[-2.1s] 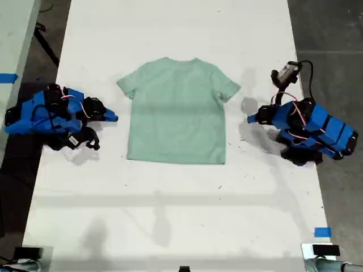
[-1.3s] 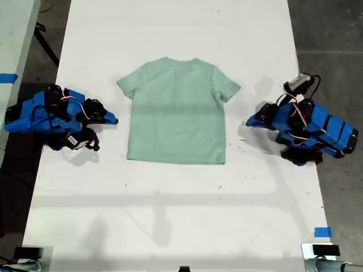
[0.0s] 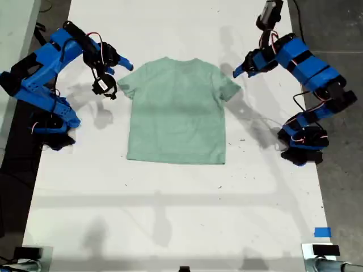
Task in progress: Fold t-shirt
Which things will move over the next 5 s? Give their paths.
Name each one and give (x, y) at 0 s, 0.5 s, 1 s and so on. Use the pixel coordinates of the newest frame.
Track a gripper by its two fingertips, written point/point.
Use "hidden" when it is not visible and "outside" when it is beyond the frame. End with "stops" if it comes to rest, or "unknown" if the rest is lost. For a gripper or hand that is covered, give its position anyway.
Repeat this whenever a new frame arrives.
robot's left gripper: (116, 73)/(130, 71) (114, 74)/(129, 72) (114, 74)/(129, 72) (115, 74)/(129, 72) (116, 78)/(131, 76) (122, 79)/(136, 78) (130, 82)/(140, 82) (128, 74)/(129, 74) (142, 65)/(143, 65) (171, 72)/(183, 74) (154, 102)/(166, 109)
robot's right gripper: (249, 75)/(239, 74) (243, 87)/(233, 88) (243, 83)/(242, 83) (207, 69)/(207, 69) (194, 84)/(187, 83) (204, 74)/(194, 74) (218, 76)/(210, 75) (231, 81)/(229, 81) (237, 86)/(236, 85) (241, 97)/(239, 97) (230, 128)/(221, 129)

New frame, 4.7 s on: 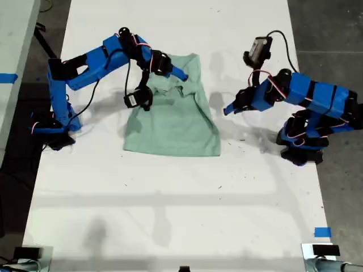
robot's left gripper: (172, 75)/(185, 79) (137, 116)/(150, 122) (124, 125)/(138, 131) (122, 125)/(135, 131) (118, 126)/(131, 132) (124, 135)/(137, 140) (124, 143)/(125, 143) (150, 144)/(151, 144) (151, 142)/(167, 152) (113, 133)/(118, 135) (127, 145)/(139, 150)
robot's right gripper: (235, 110)/(229, 110) (227, 136)/(217, 137) (221, 140)/(220, 140) (194, 133)/(194, 133) (177, 131)/(167, 133) (191, 123)/(184, 124) (202, 123)/(201, 123) (206, 124)/(205, 125) (211, 125)/(209, 125) (219, 139)/(213, 139) (204, 144)/(190, 146)

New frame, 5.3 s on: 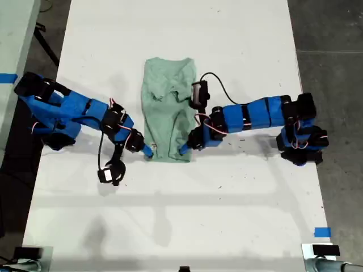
mint green t-shirt: (168, 109) (168, 109) (168, 109) (168, 109) (168, 109) (168, 109) (168, 114) (163, 126) (162, 117) (163, 109) (164, 107)
robot's left gripper: (137, 152)/(149, 157) (139, 155)/(152, 160) (137, 151)/(150, 155) (136, 148)/(148, 153) (142, 152)/(154, 156) (146, 150)/(148, 151) (148, 160)/(148, 160) (140, 181)/(140, 182) (146, 122)/(147, 122) (148, 93)/(150, 93) (127, 64)/(140, 58)
robot's right gripper: (199, 148)/(185, 150) (197, 155)/(183, 157) (197, 153)/(183, 157) (197, 151)/(184, 155) (195, 149)/(181, 152) (191, 151)/(184, 153) (194, 157)/(193, 157) (192, 172)/(191, 172) (181, 121)/(181, 120) (181, 97)/(179, 97) (197, 72)/(185, 68)

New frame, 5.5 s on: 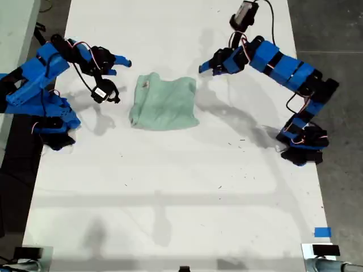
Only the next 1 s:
robot's left gripper: (118, 73)/(129, 68) (110, 101)/(110, 101) (115, 116)/(117, 115)
robot's right gripper: (214, 73)/(205, 70) (246, 101)/(246, 101) (253, 120)/(253, 120)

